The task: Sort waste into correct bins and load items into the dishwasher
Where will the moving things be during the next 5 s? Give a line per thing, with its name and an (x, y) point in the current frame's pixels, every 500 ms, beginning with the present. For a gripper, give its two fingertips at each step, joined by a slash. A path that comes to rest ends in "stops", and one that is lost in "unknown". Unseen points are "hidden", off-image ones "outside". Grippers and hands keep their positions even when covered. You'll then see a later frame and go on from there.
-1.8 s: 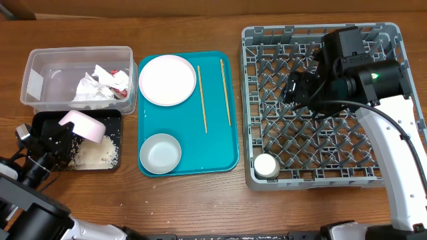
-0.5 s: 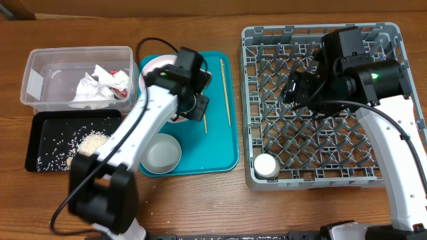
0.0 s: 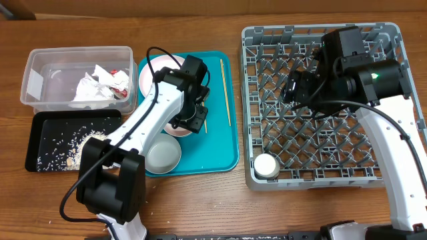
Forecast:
pink bowl: (179, 119) (179, 118) (179, 118) (179, 118) (184, 121) (213, 76) (264, 23) (282, 12) (278, 23) (277, 29) (271, 35)
robot's left gripper: (183, 123)/(197, 128) (128, 79)/(153, 79) (90, 84)/(122, 79) (84, 83)/(123, 77) stops
robot's right gripper: (282, 94)/(311, 102) (228, 97)/(254, 98) (198, 115)/(219, 115) (194, 116)/(207, 116) (203, 122)/(203, 122) (224, 90)/(224, 90) (293, 24)/(293, 24) (297, 8)/(298, 8) (292, 25)/(292, 25) (292, 35)/(292, 35) (284, 44)/(287, 42)

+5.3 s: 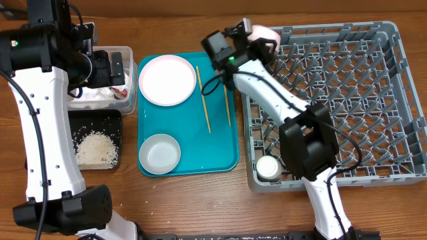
pink bowl: (263, 41) (261, 48) (260, 54) stops
grey bowl: (159, 154) (159, 154) (159, 154) (159, 154) (159, 154) (163, 153) (166, 152) (167, 152) (169, 151) (186, 139) (232, 105)
robot's right gripper: (270, 48)/(275, 45) (240, 66)/(262, 51) (203, 74)/(236, 60) (184, 136)/(203, 131) (179, 148)/(193, 145) (183, 148)/(192, 147) (185, 148)/(189, 147) (185, 148)/(191, 146) (189, 147)/(189, 147) (199, 142)/(200, 142) (244, 90)/(244, 90)

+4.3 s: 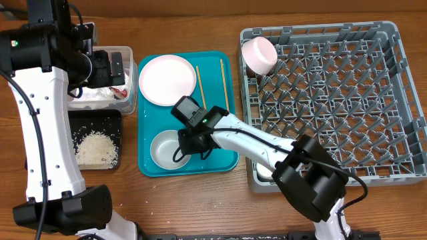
grey bowl: (171, 150) (217, 116) (262, 83) (297, 58) (286, 72) (274, 89) (265, 99) (263, 102) stops
robot's right gripper: (191, 147)/(191, 147) (218, 112)/(219, 112) (301, 68)/(302, 68) (308, 55)/(308, 55) (295, 70)/(295, 70) (277, 83)/(281, 78) (257, 92)/(272, 73) (235, 71)/(266, 57) (186, 85)/(217, 72) (195, 83)/(225, 78) (190, 76)/(207, 77)

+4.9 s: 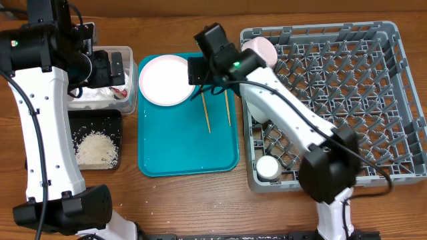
pink plate: (167, 80) (168, 81) (168, 82) (169, 92) (186, 90) (204, 88) (229, 65) (279, 50) (311, 56) (307, 66) (303, 76)
robot's right gripper: (191, 73)/(209, 73) (186, 91)/(197, 93) (189, 93)/(196, 94) (196, 97)/(196, 97) (204, 100)/(204, 100) (232, 86)/(232, 86) (258, 65)/(258, 65) (325, 45)/(325, 45) (336, 54)/(336, 53) (327, 62)/(327, 62) (315, 68)/(325, 66)

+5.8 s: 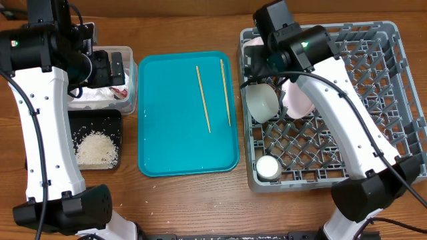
wooden chopstick: (204, 99) (204, 99) (204, 99) (204, 99) (205, 100) (214, 95) (229, 75) (277, 113) (297, 134) (290, 141) (290, 141)
robot's right gripper: (248, 64)/(285, 62) (201, 80)/(227, 77) (199, 98)/(215, 96) (199, 108)/(211, 107) (209, 111)/(210, 110) (217, 106)/(217, 106) (239, 81)/(240, 81) (297, 123)/(298, 123) (294, 139)/(309, 139) (265, 100)/(284, 100) (212, 105)/(231, 101)

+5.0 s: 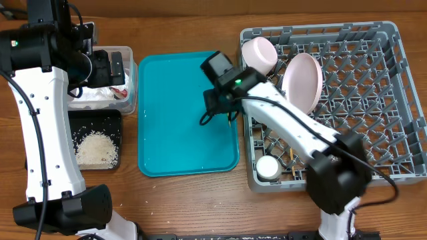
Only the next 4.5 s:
wooden chopstick: (225, 93) (225, 93) (223, 93) (219, 91) (218, 78) hidden (283, 87) (287, 105) (286, 131) (286, 135)
robot's right gripper: (212, 105)/(231, 101) (214, 105)/(231, 100) (214, 112)/(225, 110) (223, 116)/(223, 116) (222, 98)/(222, 98) (242, 97)/(242, 97) (273, 92)/(273, 92) (291, 121)/(292, 121) (293, 133)/(306, 134) (293, 128)/(307, 128)

